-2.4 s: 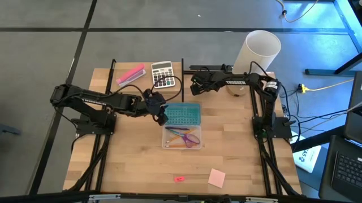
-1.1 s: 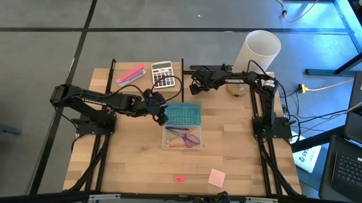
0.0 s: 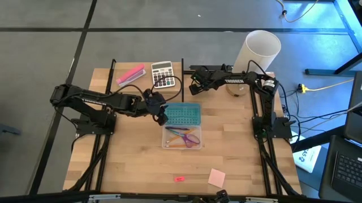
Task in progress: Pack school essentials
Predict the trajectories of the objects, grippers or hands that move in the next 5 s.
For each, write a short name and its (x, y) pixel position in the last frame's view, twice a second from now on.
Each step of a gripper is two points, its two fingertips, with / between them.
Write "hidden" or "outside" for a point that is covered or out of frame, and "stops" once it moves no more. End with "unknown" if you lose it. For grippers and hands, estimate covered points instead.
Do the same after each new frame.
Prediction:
yellow crayon box: hidden hidden hidden hidden hidden (204, 89) (203, 91) (200, 95) (194, 107) (187, 119) (181, 130)
robot's left gripper: (166, 103)/(168, 106) (166, 103)/(168, 106) (166, 103)/(168, 106) (166, 103)/(168, 106) (166, 103)/(168, 106) (166, 103)/(168, 106) (166, 103)/(167, 106) (166, 104)/(167, 107) (163, 112)/(165, 115) (161, 119)/(162, 122) (162, 124)/(163, 128)
robot's right gripper: (196, 88)/(208, 84) (198, 89)/(209, 85) (198, 89)/(208, 85) (200, 94)/(209, 89) (200, 98)/(209, 93) (203, 99)/(212, 93) (208, 96)/(216, 89) (205, 105)/(211, 94) (202, 113)/(205, 101) (193, 128)/(195, 115) (189, 140)/(188, 126)

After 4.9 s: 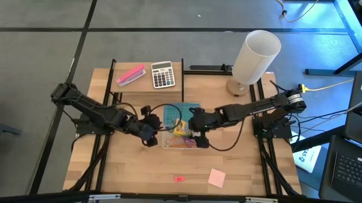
yellow crayon box: (182, 129) (178, 134) (177, 135) stops
robot's right gripper: (190, 138)/(189, 124) (187, 142)/(185, 129) (185, 142)/(183, 130) (184, 143)/(182, 131) (184, 143)/(182, 131) (183, 143)/(182, 131) (182, 141)/(181, 129) (181, 142)/(179, 128) (181, 143)/(180, 129) (183, 144)/(181, 130) (190, 148)/(186, 133)

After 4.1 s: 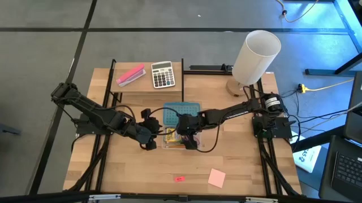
robot's left gripper: (162, 127)/(163, 131) (162, 127)/(163, 131) (162, 127)/(163, 131) (162, 127)/(163, 131) (162, 127)/(163, 131) (162, 132)/(162, 135) (163, 153)/(163, 156) (166, 162)/(166, 166) stops
robot's right gripper: (181, 143)/(179, 129) (185, 145)/(181, 131) (192, 148)/(189, 133) (195, 151)/(192, 135) (202, 160)/(198, 144) (209, 168)/(208, 152) (219, 165)/(215, 148) (226, 163)/(221, 147) (224, 167)/(220, 151) stops

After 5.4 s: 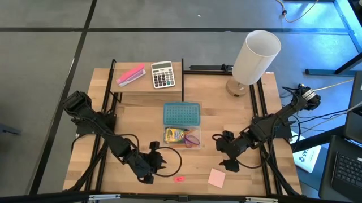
robot's right gripper: (220, 165)/(219, 149) (218, 167)/(216, 151) (218, 168)/(217, 152) (218, 169)/(217, 154) (217, 170)/(219, 154) (218, 178)/(218, 161) (214, 182)/(216, 166) (215, 184)/(217, 168) (214, 185)/(216, 169) (213, 187)/(214, 171) (215, 188)/(215, 171)

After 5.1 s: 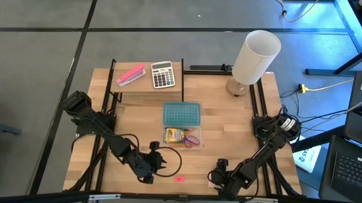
pink sticky note pad: (217, 179) (217, 179) (218, 179) (218, 179) (217, 177) (212, 169) (200, 153) (194, 142) (192, 140) stops
robot's left gripper: (166, 163)/(165, 167) (166, 163)/(165, 167) (166, 163)/(165, 167) (166, 163)/(165, 167) (166, 163)/(165, 167) (166, 163)/(166, 167) (166, 163)/(166, 167) (167, 161)/(167, 165) (169, 152)/(170, 155) stops
robot's right gripper: (216, 188)/(215, 171) (216, 187)/(216, 171) (216, 187)/(215, 171) (216, 186)/(215, 172) (213, 182)/(213, 170) (208, 176)/(209, 166) (199, 161)/(200, 150) (190, 145)/(190, 134) stops

